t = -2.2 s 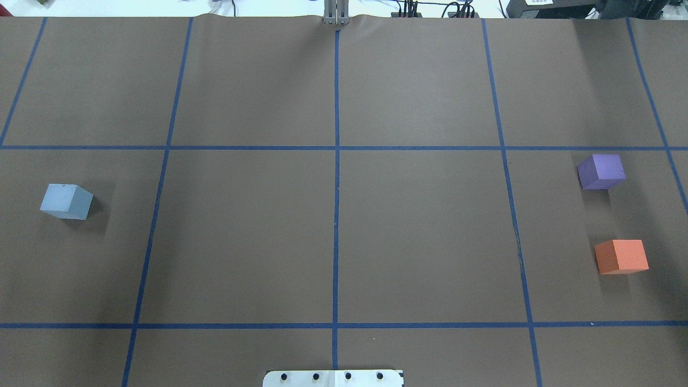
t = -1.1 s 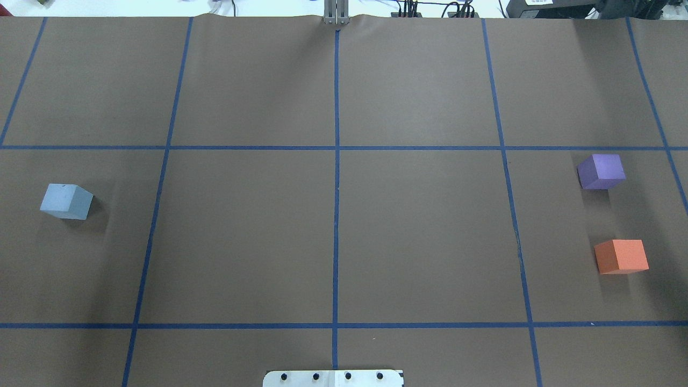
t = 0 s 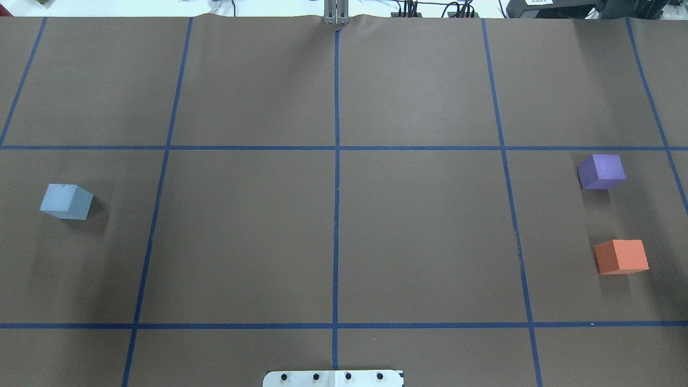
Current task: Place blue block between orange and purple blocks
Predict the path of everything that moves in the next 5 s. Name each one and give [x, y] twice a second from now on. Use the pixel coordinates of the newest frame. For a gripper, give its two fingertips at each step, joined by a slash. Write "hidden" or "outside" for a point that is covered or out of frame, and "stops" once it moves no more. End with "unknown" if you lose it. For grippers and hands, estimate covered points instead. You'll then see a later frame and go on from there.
light blue block: [67, 201] [67, 201] [67, 201] [67, 202] [73, 200] [111, 191] [249, 195] [386, 199] [423, 208] [442, 218] [442, 222]
robot's left gripper: outside outside/[32, 198] [35, 200]/[72, 205] [51, 199]/[88, 204] [56, 207]/[91, 212] [104, 198]/[128, 198] [256, 206]/[282, 203] [380, 205]/[407, 201] [424, 218]/[451, 215] [428, 223]/[456, 220] [425, 230]/[456, 229]

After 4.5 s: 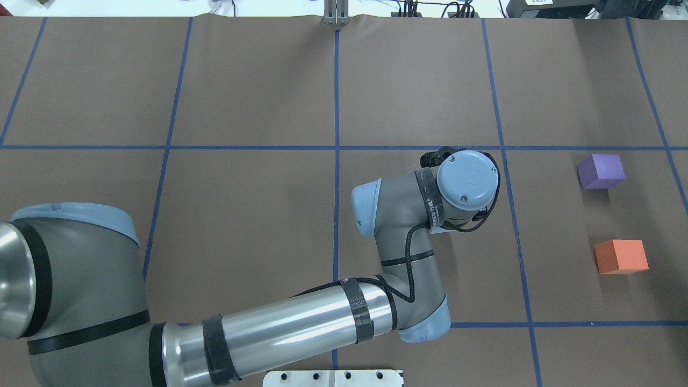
light blue block: [443, 218] [442, 222] [442, 226] [442, 226] [442, 226] [442, 226] [442, 226] [459, 217] [484, 205] [529, 195] [612, 202]
robot's left gripper: [428, 223]/[456, 221] [425, 230]/[456, 229] [420, 214]/[463, 213] [330, 186]/[376, 187] [200, 165]/[245, 168] [180, 162]/[226, 165] stops
robot's right gripper: outside outside outside [653, 148]/outside [505, 173]/[544, 178] [429, 201]/[467, 203] [422, 215]/[460, 216] [422, 223]/[459, 223] [425, 226]/[453, 225] [508, 190]/[535, 192] [601, 204]/[628, 205]

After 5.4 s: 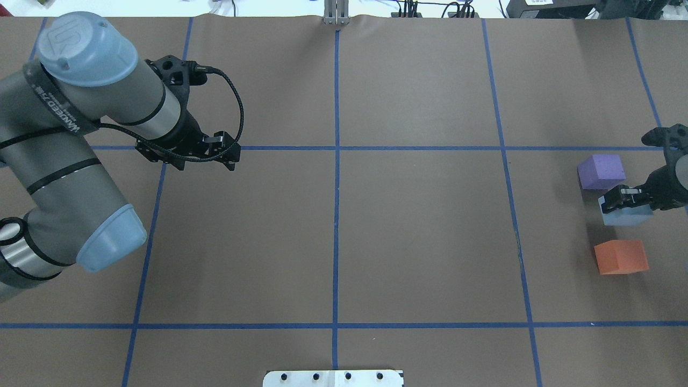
light blue block: [626, 209] [620, 210] [612, 212] stops
robot's left gripper: [185, 165]/[231, 166] [185, 166]/[231, 167] [185, 166]/[231, 167] [185, 165]/[231, 166] [186, 166]/[232, 167] [187, 165]/[234, 165] [179, 165]/[226, 165] [32, 150]/[80, 163] outside outside outside
robot's right gripper: [606, 208]/[632, 209] [602, 210]/[628, 211] [595, 214]/[620, 214] [590, 212]/[615, 213] [587, 210]/[621, 210] [613, 214]/[653, 215] [685, 199]/outside outside outside outside outside

